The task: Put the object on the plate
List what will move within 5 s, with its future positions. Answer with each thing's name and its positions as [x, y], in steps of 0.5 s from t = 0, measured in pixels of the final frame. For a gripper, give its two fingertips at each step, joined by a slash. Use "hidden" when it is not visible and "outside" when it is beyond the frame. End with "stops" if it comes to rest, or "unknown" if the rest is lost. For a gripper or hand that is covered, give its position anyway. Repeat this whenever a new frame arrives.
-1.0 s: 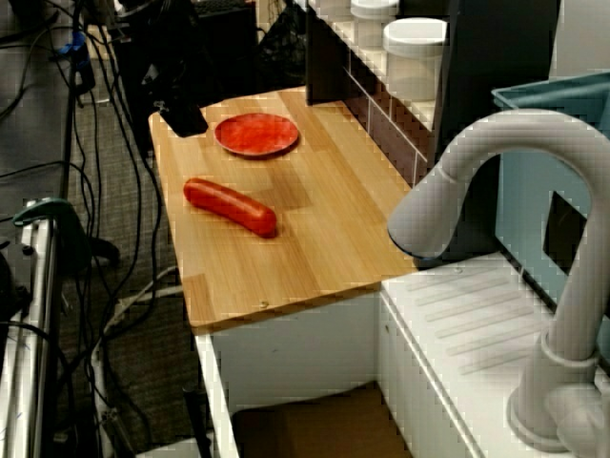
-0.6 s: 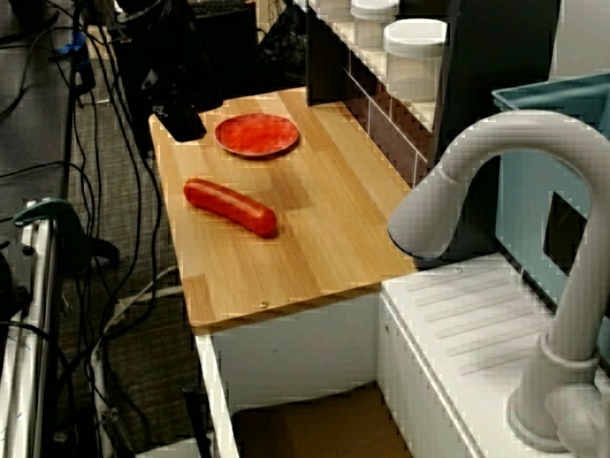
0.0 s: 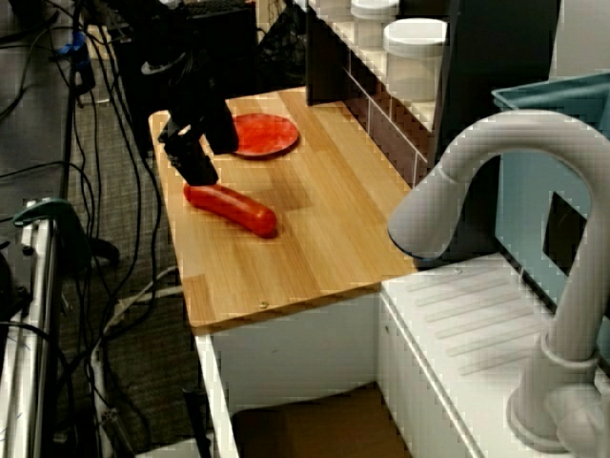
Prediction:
red toy sausage: [231, 206] [231, 206] [232, 206] [233, 205] [231, 207] [221, 159] [220, 105] [234, 95] [242, 106] [245, 119] [246, 121]
black robot gripper: [204, 181]/[226, 149] [204, 199]/[229, 165] [221, 210]/[242, 178] [227, 215]/[247, 184] [223, 217]/[240, 192] [212, 167]/[228, 145] [216, 115]/[227, 93] [232, 106]/[239, 84] [240, 113]/[245, 91] [243, 120]/[247, 98] [241, 128]/[244, 102]

